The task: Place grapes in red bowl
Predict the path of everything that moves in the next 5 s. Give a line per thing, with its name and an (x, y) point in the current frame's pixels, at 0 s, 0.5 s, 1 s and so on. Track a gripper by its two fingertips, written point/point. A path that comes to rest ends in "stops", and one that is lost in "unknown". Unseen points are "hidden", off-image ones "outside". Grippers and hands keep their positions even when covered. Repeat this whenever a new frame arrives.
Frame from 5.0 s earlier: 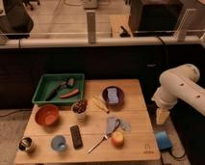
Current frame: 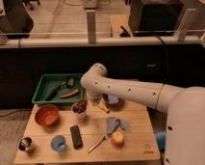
robot's right gripper: (93, 105)/(92, 100) (92, 107)/(90, 98) (101, 112)/(90, 94) (103, 112)/(90, 94) (101, 109)/(86, 93) (98, 107)/(83, 92) (95, 106)/(79, 92) (94, 106)/(77, 94) (93, 106)/(78, 96) (90, 106)/(79, 98) (90, 107)/(78, 99)

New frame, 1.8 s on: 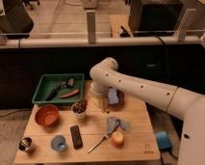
bunch of red grapes: (80, 107) (80, 107) (80, 107) (80, 107) (80, 107) (80, 107) (80, 107) (80, 107) (80, 106) (80, 102) (77, 96)
robot's right gripper: (102, 110)/(88, 94) (99, 108)/(84, 92) (96, 106)/(80, 92) (94, 106)/(77, 93) (94, 107)/(77, 94) (91, 106)/(79, 98) (90, 106)/(78, 99) (87, 106)/(80, 101) (84, 104)/(82, 102) (82, 96)/(80, 94) (79, 90)/(77, 88)

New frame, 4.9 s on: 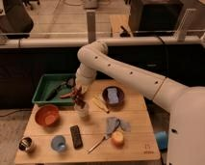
bunch of red grapes: (78, 97) (71, 93) (64, 90) (55, 92) (50, 96) (46, 103) (46, 110) (47, 114) stops
robot's right gripper: (80, 90)/(78, 89) (76, 87)/(74, 85) (67, 83)/(65, 81) (57, 86)/(55, 84) (52, 90)/(49, 89) (49, 96)/(43, 93) (51, 106)/(30, 99) (54, 107)/(30, 99) (59, 105)/(37, 95) stops

